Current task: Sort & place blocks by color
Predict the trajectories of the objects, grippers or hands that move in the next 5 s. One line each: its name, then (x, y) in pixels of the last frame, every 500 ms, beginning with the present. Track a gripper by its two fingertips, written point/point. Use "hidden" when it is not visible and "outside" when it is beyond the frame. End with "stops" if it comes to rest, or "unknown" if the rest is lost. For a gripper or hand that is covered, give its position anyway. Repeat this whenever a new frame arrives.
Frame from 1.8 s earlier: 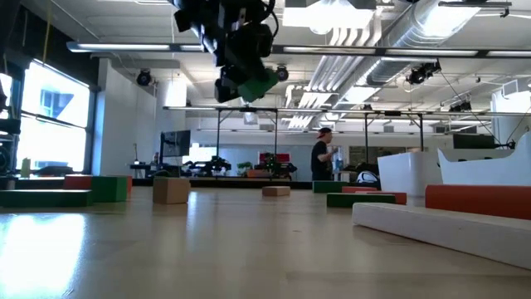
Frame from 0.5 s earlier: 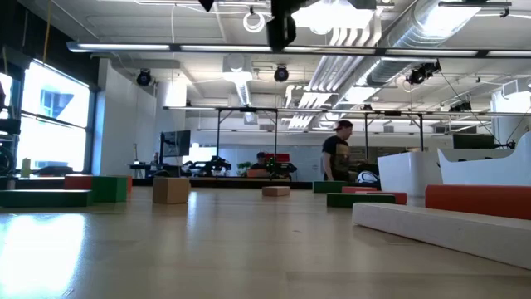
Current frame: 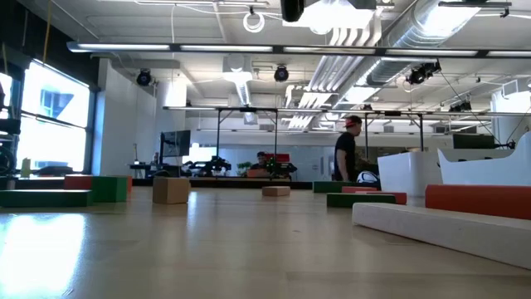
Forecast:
robot's left gripper: outside outside outside outside outside outside (333, 21)/outside (332, 22)/outside (331, 27)/outside (333, 25)/outside (313, 59)/(327, 35)
robot's right gripper: outside outside outside outside outside outside outside/(466, 8) outside outside outside outside

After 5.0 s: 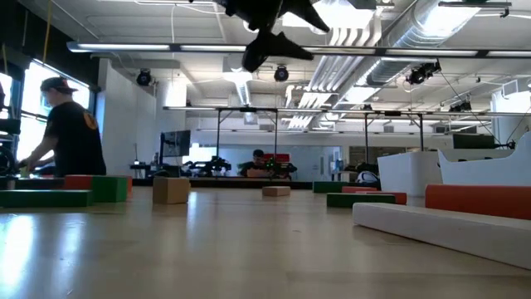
flat wooden block: (276, 191) (276, 191) (276, 191) (276, 191) (276, 191) (276, 191) (278, 183) (283, 170) (278, 147) (271, 123) (264, 98)
robot's left gripper: (313, 59)/(327, 35) (284, 89)/(298, 74) (271, 104)/(285, 94) (267, 137)/(282, 134) (263, 178)/(280, 178) (266, 192)/(283, 192) (266, 201)/(276, 203) (275, 183)/(279, 182) (284, 128)/(288, 125) (276, 101)/(281, 97) (263, 99)/(267, 96)
robot's right gripper: outside outside outside (450, 48)/(476, 60) (418, 68)/(441, 76) (415, 74)/(436, 81) (408, 72)/(429, 80) (402, 71)/(424, 79) (365, 75)/(381, 83) (331, 71)/(340, 81) (321, 59)/(328, 68)

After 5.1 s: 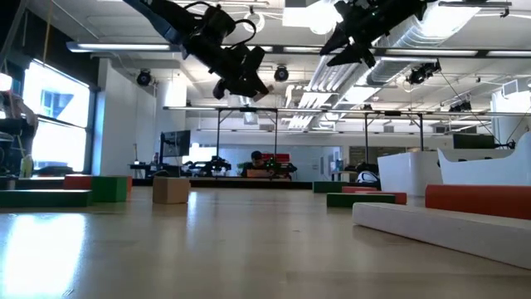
flat wooden block: (263, 93) (252, 83) (242, 72) (237, 62) (256, 55) (275, 48) (290, 42) (290, 45) (297, 59) (312, 90) (359, 111)
robot's left gripper: (261, 96)/(265, 93) (246, 84)/(250, 81) (233, 67)/(237, 63) (238, 65)/(242, 62) (267, 52)/(271, 50) (280, 45)/(285, 42) (287, 48)/(291, 46) (287, 51)/(291, 48) (286, 51)/(291, 48) (282, 55)/(290, 51) (271, 72)/(279, 68)
robot's right gripper: (319, 54)/(326, 64) (316, 40)/(323, 48) (331, 41)/(338, 46) (337, 43)/(345, 50) (326, 40)/(332, 52) (315, 27)/(319, 42) (292, 28)/(298, 45) (284, 44)/(291, 59) (286, 50)/(287, 53) (313, 85)/(315, 87) (383, 112)/(385, 112)

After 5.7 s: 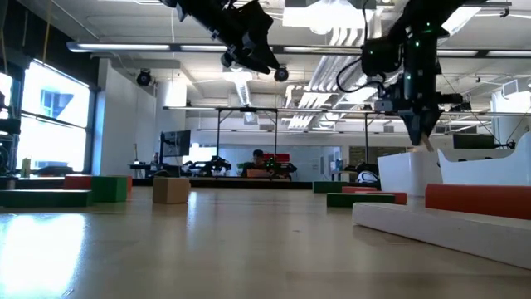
robot's left gripper: (270, 72)/(278, 68) (270, 72)/(279, 68) (266, 79)/(274, 76) (263, 80)/(271, 78) (252, 92)/(259, 91) (248, 96)/(254, 95) stops
robot's right gripper: (417, 145)/(419, 145) (424, 161)/(430, 160) (411, 159)/(423, 158) (397, 134)/(411, 134) (352, 115)/(365, 120) (332, 102)/(344, 109) (324, 115)/(336, 122) (330, 148)/(345, 153) (344, 172)/(360, 174) (350, 187)/(365, 186) (353, 193)/(368, 191)

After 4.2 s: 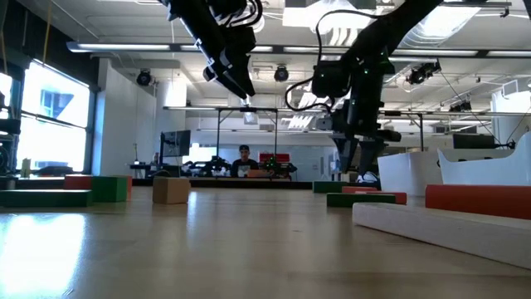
flat red block: (359, 190) (359, 190) (359, 190) (356, 179) (361, 159) (397, 134) (459, 124) (503, 132) hidden hidden hidden
robot's left gripper: (246, 98)/(252, 96) (246, 98)/(252, 96) (246, 98)/(252, 96) (246, 98)/(252, 96) (244, 99)/(250, 97) (244, 99)/(250, 97) (235, 105)/(244, 101) (219, 109)/(229, 103) (189, 127)/(205, 121) (182, 131)/(199, 127) (170, 176)/(189, 178)
robot's right gripper: (345, 174)/(361, 176) (351, 188)/(366, 187) (356, 195)/(371, 194) (361, 189)/(368, 189) (365, 156)/(371, 155) (413, 129)/(418, 125) (476, 111)/(482, 108) outside outside outside outside

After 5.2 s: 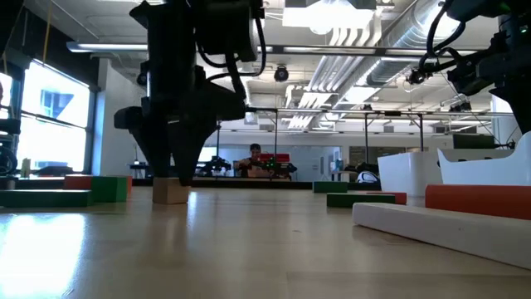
wooden cube: (171, 190) (175, 190) (212, 176) (272, 139) (308, 92) (315, 53) (316, 37) (311, 46) (313, 39) (316, 39) (319, 40)
robot's left gripper: (164, 185)/(183, 188) (162, 203)/(177, 207) (208, 191)/(218, 190) (270, 155)/(278, 148) (315, 104)/(319, 91) (328, 47)/(328, 32) (327, 43)/(326, 29) (317, 53)/(317, 41) (322, 46)/(321, 34) (324, 46)/(324, 34) (328, 43)/(328, 31)
robot's right gripper: outside outside (528, 143)/outside (455, 82)/(469, 102) (376, 17)/(381, 42) (353, 27)/(359, 42) (333, 23)/(340, 32) (327, 8)/(334, 19) (322, 21)/(328, 29) (322, 33)/(327, 40) (313, 42)/(318, 49)

